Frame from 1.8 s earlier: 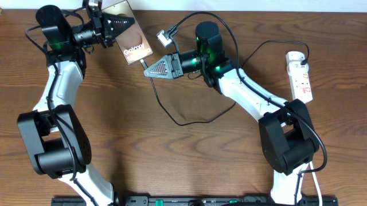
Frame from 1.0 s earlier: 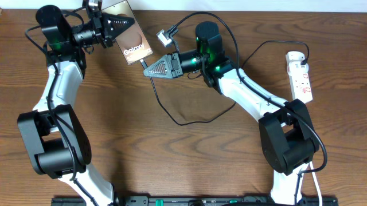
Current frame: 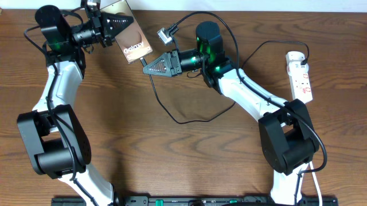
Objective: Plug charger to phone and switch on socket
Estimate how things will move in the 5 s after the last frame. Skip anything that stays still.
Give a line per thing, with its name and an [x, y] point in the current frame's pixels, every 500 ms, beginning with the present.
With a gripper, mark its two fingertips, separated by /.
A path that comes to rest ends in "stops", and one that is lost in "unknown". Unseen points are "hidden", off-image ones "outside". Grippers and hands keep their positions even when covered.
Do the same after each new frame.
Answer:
Galaxy smartphone: [126, 30] [126, 30] [126, 29] [126, 29] [127, 29] [128, 29] [128, 30] [129, 30] [127, 30] [121, 30] [111, 29]
robot's left gripper: [133, 21]/[133, 21] [133, 22]/[133, 21] [133, 22]/[133, 22] [133, 22]/[133, 22] [136, 23]/[136, 22] [136, 23]/[136, 22] [136, 23]/[136, 22] [137, 24]/[136, 24] [135, 24]/[134, 24] [126, 23]/[126, 23] [117, 22]/[117, 22]
robot's right gripper: [145, 70]/[145, 70] [145, 69]/[145, 69] [145, 69]/[145, 69] [145, 69]/[145, 69] [145, 69]/[145, 69] [145, 69]/[145, 69] [145, 68]/[145, 68] [144, 64]/[146, 65] [143, 63]/[147, 65] [151, 56]/[155, 59] [173, 51]/[180, 57]

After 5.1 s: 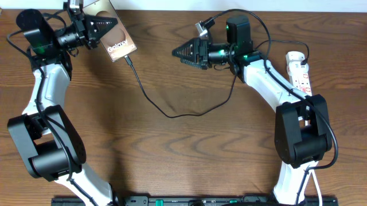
Galaxy smartphone: [110, 29] [114, 42] [117, 56] [119, 73] [126, 80] [134, 85] [134, 86] [135, 89] stops
black charging cable: [226, 101] [228, 103] [231, 106] [235, 111] [241, 115] [247, 120] stops
robot's left gripper: [117, 22]/[117, 22] [119, 31]/[119, 31] [122, 51]/[122, 51] [120, 70]/[120, 69] [129, 79]/[129, 78] [130, 85]/[131, 84] [130, 85]/[131, 85] [130, 88]/[131, 87] [129, 87]/[129, 87] stops
robot's right gripper: [174, 54]/[181, 60] [177, 68]/[190, 71] [180, 74]/[196, 75] [182, 75]/[199, 76] stops

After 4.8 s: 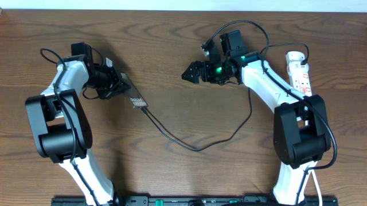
robot's left gripper: [127, 89]/[128, 88] [126, 90]/[128, 89] [123, 93]/[129, 88] [121, 95]/[132, 86] [111, 81]/[126, 68] [101, 66]/[121, 54] stops
robot's right gripper: [183, 77]/[201, 78] [183, 77]/[201, 78] [183, 77]/[201, 78] [183, 77]/[201, 78] [184, 78]/[202, 79] [215, 63]/[242, 66] [254, 52]/[281, 62] [259, 47]/[286, 57] [264, 48]/[289, 57] [266, 44]/[288, 52] [261, 50]/[283, 57]

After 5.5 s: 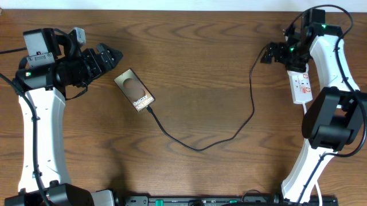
robot's right gripper: [263, 61]/[286, 68] [271, 67]/[294, 74] [284, 65]/[307, 74] [288, 62]/[312, 70] [284, 68]/[307, 75] [284, 67]/[307, 74] [284, 67]/[307, 74] stops

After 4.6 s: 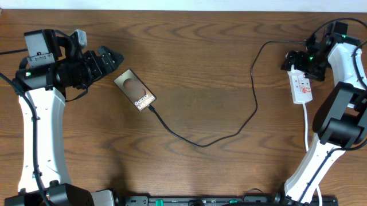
robot's left gripper: [102, 70]/[122, 58] [102, 70]/[122, 59] [102, 70]/[122, 59] [102, 70]/[122, 59] [102, 70]/[122, 59] [102, 70]/[122, 59] [102, 70]/[122, 59] [102, 70]/[122, 59] [102, 70]/[122, 59] [98, 82]/[122, 72] [86, 97]/[118, 94]
robot's right gripper: [282, 67]/[305, 75] [281, 67]/[304, 75] [281, 67]/[303, 75] [281, 67]/[303, 75] [278, 65]/[300, 75] [285, 57]/[312, 67] [279, 55]/[316, 60] [280, 53]/[320, 58] stops

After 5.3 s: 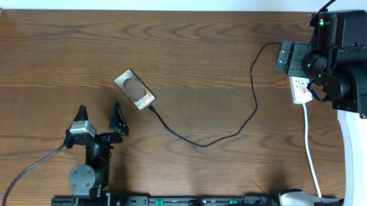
robot's left gripper: [85, 106]/[115, 103] [89, 114]/[117, 110] [95, 119]/[122, 115] stops
robot's right gripper: [280, 53]/[320, 58] [280, 53]/[320, 58] [280, 53]/[320, 58] [280, 53]/[320, 58] [280, 53]/[320, 58] [280, 38]/[320, 43] [275, 62]/[313, 64] [267, 111]/[301, 111] [267, 116]/[300, 116] stops

